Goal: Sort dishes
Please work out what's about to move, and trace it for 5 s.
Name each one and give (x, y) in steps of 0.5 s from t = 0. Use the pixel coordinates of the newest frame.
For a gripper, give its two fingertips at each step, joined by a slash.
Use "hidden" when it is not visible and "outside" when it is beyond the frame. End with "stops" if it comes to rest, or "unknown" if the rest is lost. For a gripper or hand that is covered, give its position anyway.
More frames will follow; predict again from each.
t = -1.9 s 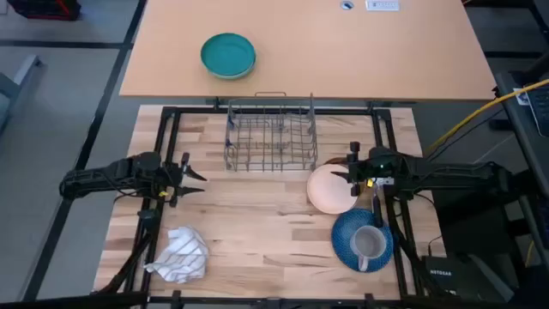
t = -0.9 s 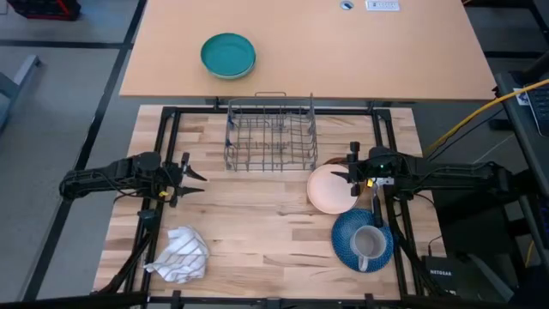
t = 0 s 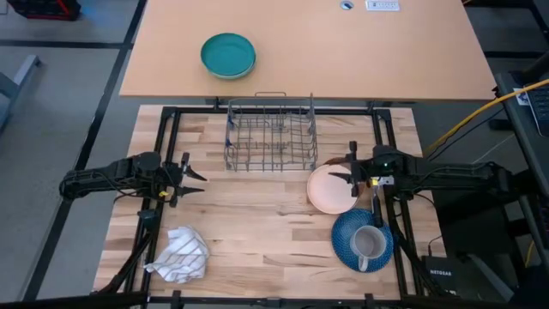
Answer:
robot's right gripper: (328, 174)/(328, 166) (340, 202)/(335, 195) (344, 209)/(339, 201) (340, 239)/(336, 231) (335, 271)/(335, 263) (348, 288)/(353, 283) (368, 289)/(374, 283) (368, 275)/(373, 269) (366, 277)/(372, 271) (352, 266)/(357, 260) (340, 249)/(346, 243)

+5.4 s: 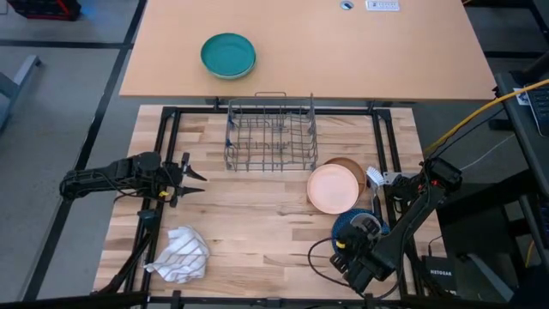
translucent plastic mug: (364, 233) (363, 231) (363, 231) (363, 231) (363, 232) (363, 233) (363, 228) (359, 196) (351, 154) (357, 144) (362, 134)
robot's right gripper: (340, 242)/(345, 236) (350, 248)/(354, 241) (359, 247)/(362, 238) (357, 246)/(360, 238) (360, 240)/(363, 232) (354, 246)/(355, 244) (353, 245)/(353, 244) (344, 210)/(345, 209) (346, 148)/(347, 147) (347, 123)/(348, 122) (354, 144)/(354, 143)

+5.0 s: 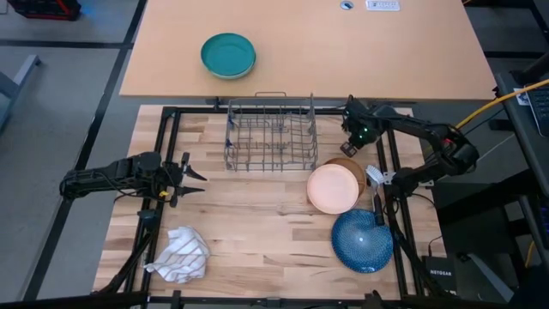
robot's right gripper: (354, 145)/(355, 145) (356, 148)/(357, 147) (352, 151)/(357, 147) (356, 145)/(361, 141) (360, 147)/(365, 142) (351, 156)/(354, 150) (322, 176)/(322, 167) (313, 227)/(309, 219) (319, 250)/(318, 242) (339, 267)/(341, 260) (346, 262)/(349, 256)

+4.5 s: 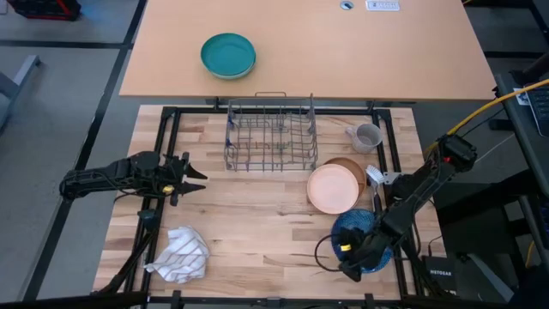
blue patterned plate: (362, 240) (361, 241) (355, 243) (339, 248) (325, 242) (317, 237) stops
dish brush with black handle: (377, 195) (377, 195) (375, 198) (371, 203) (366, 209) (363, 215) (365, 216) stops
robot's right gripper: (339, 267)/(341, 260) (346, 262)/(349, 256) (338, 265)/(342, 259) (317, 263)/(321, 257) (301, 248)/(304, 242) (293, 239)/(295, 233) (305, 247)/(307, 241) (342, 252)/(345, 245) (358, 258)/(362, 251) (345, 246)/(349, 241) (346, 244)/(351, 239)

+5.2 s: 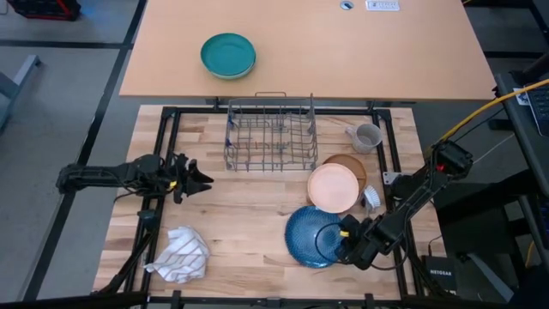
blue patterned plate: (315, 237) (306, 237) (300, 237) (296, 238) (295, 238) (293, 239) (288, 244) (287, 246) (284, 246) (281, 245) (279, 245)
robot's left gripper: (214, 183)/(212, 188) (219, 188)/(216, 196) (225, 198)/(222, 205) (227, 205)/(227, 208) (238, 207)/(240, 211) (247, 214)/(250, 218) (255, 216)/(258, 221) (257, 220)/(260, 225) (259, 223)/(261, 227) stops
robot's right gripper: (341, 245)/(346, 240) (333, 243)/(338, 239) (323, 242)/(329, 238) (319, 241)/(324, 237) (319, 240)/(324, 237) (318, 237)/(321, 235) (313, 237)/(315, 235) (312, 236)/(314, 235) (308, 231)/(309, 229) (302, 228)/(304, 226) (299, 227)/(300, 225)

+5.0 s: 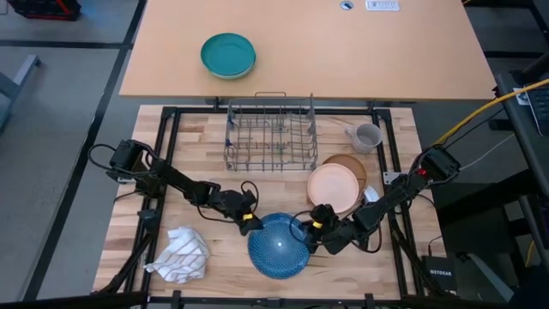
blue patterned plate: (279, 245) (278, 243) (279, 248) (280, 247) (278, 232) (267, 166) (256, 124) (245, 117) (234, 110) (243, 109) (246, 110)
robot's left gripper: (261, 224)/(263, 229) (264, 224)/(265, 230) (269, 231)/(269, 235) (269, 233)/(269, 233) (269, 225)/(269, 225) (264, 175)/(264, 175) (221, 114)/(221, 114) (213, 115)/(214, 115) (225, 119)/(225, 119) (238, 117)/(238, 117) (238, 116)/(238, 116)
robot's right gripper: (299, 227)/(300, 225) (295, 220)/(297, 218) (294, 220)/(296, 218) (291, 220)/(292, 218) (291, 209)/(292, 206) (313, 180)/(314, 177) (338, 146)/(340, 143) (339, 138)/(341, 135) (331, 136)/(332, 133) (320, 145)/(321, 142) (319, 145)/(320, 143)

